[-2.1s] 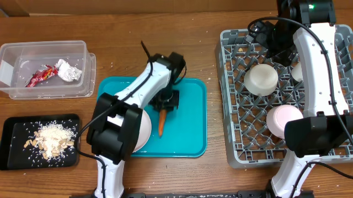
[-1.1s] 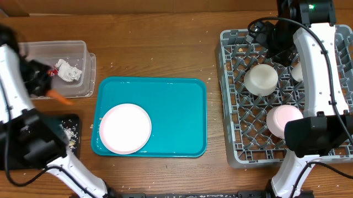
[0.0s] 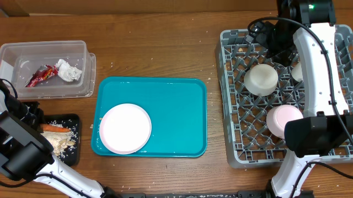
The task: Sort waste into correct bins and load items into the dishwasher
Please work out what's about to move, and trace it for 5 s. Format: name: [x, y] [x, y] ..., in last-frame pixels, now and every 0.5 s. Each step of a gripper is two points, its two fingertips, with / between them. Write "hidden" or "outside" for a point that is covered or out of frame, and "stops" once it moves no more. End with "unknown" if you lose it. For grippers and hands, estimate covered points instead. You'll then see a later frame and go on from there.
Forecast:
pink plate: [125, 129] [125, 129] [125, 129] [125, 129] [125, 129] [125, 129] [125, 129] [127, 129] [138, 127] [165, 108] [239, 44]
left gripper: [40, 131]/[43, 123] [37, 131]/[46, 116] [36, 122]/[51, 97] [40, 107]/[60, 71] [43, 105]/[67, 68] stops
right gripper: [248, 38]/[286, 65] [248, 38]/[286, 65] [248, 38]/[286, 65] [242, 40]/[279, 65] [227, 43]/[264, 67] [163, 90]/[201, 95] [144, 115]/[176, 113] [145, 127]/[167, 123] [155, 124]/[163, 124] [178, 105]/[185, 106] [256, 52]/[261, 54]

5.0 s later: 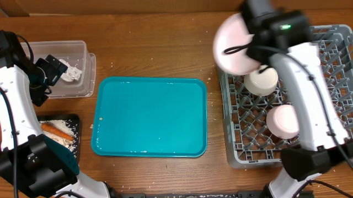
pink plate: [239, 44] [271, 43] [301, 24] [306, 30] [304, 35] [300, 42] [298, 63] stops
right gripper: [256, 52]/[261, 54] [283, 42]/[288, 45] [304, 29]/[309, 31] [305, 29]/[310, 31] [304, 29]/[309, 31] [303, 32]/[308, 34] [298, 43]/[309, 47] [281, 41]/[315, 55] [271, 70]/[311, 88] [274, 105]/[328, 96] [272, 121]/[324, 117]

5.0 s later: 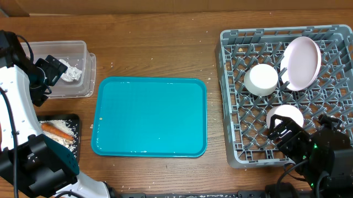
left gripper: [42, 105]/[67, 67] [42, 105]/[67, 67] [42, 105]/[67, 67] [42, 105]/[67, 67] [42, 105]/[67, 67] [42, 105]/[67, 67] [42, 105]/[67, 67] [42, 105]/[67, 67] [42, 104]/[68, 66] [51, 110]/[82, 74] [84, 143]/[115, 119]
right gripper: [272, 121]/[324, 117] [274, 122]/[325, 118] [270, 121]/[318, 117] [260, 117]/[301, 114] [250, 114]/[283, 110] [249, 112]/[278, 109] stops

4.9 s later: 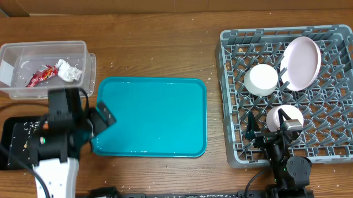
left gripper: [84, 147]/[115, 121] [86, 123]/[117, 110] [93, 114]/[123, 110] [100, 110]/[131, 113] [98, 112]/[129, 114] [95, 114]/[126, 115] [97, 114]/[128, 116] [102, 114]/[133, 117] stops

